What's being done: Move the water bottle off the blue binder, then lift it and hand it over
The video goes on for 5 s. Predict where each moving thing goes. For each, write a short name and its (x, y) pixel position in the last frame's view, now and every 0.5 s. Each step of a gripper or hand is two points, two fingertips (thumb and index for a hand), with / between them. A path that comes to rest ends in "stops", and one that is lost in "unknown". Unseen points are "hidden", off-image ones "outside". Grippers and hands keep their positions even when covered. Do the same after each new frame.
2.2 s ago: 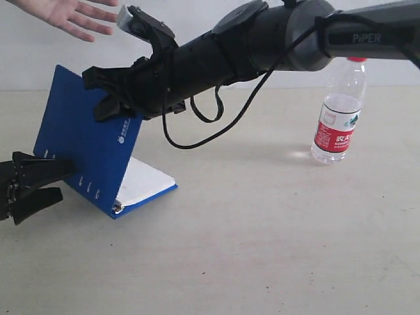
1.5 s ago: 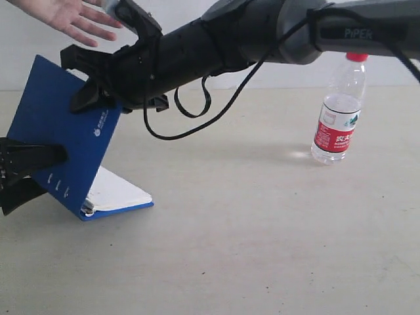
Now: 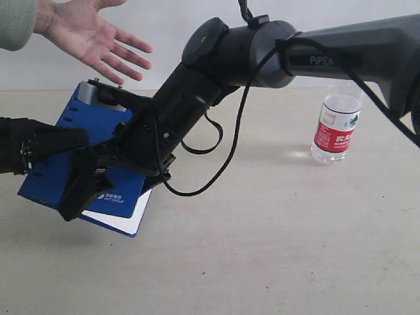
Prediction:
blue binder: (91, 159) (103, 152) (112, 130) (118, 84) (134, 68) (115, 77) (119, 73) (120, 74) (121, 75) (129, 78) (138, 82)
human hand: (125, 0)/(152, 50) (120, 6)/(154, 58) (119, 12)/(150, 47) (123, 20)/(136, 8) (130, 5)/(140, 1) (112, 27)/(127, 9) (111, 26)/(123, 11) (110, 27)/(121, 12) (110, 29)/(119, 12) (117, 32)/(125, 15) (124, 36)/(130, 20)
robot's left gripper: (82, 144)/(86, 137) (80, 145)/(85, 141) (104, 133)/(109, 135) (102, 60)/(106, 55) (117, 44)/(121, 32) (59, 93)/(77, 75) (27, 75)/(29, 69) outside outside stops
robot's right gripper: (59, 215)/(115, 202) (113, 175)/(168, 145) (200, 64)/(200, 64) (213, 31)/(213, 31) (218, 59)/(218, 59) (220, 58)/(220, 58) (258, 101)/(258, 101) (314, 71)/(314, 71) outside outside outside

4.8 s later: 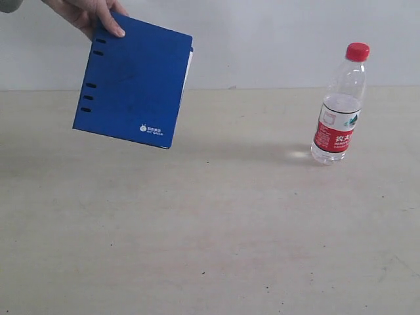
blue binder: (134, 80) (143, 85) (157, 89) (157, 83) (150, 74) (161, 77) (169, 87) (171, 97) (160, 103) (154, 107) (155, 114)
human hand: (122, 34)/(129, 17) (128, 40)/(133, 24) (141, 43)/(145, 27) (135, 36)/(135, 20) (124, 29)/(122, 13) (135, 32)/(132, 17) (142, 42)/(139, 27) (144, 52)/(141, 38) (134, 59)/(131, 45) (128, 63)/(125, 49) (128, 70)/(125, 56)

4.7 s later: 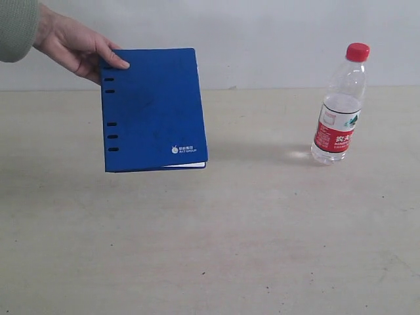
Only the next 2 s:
blue binder: (154, 110) (156, 117) (150, 123) (152, 126) (153, 126)
human hand: (127, 66)/(124, 52) (129, 72)/(125, 58) (125, 79)/(122, 66) stops

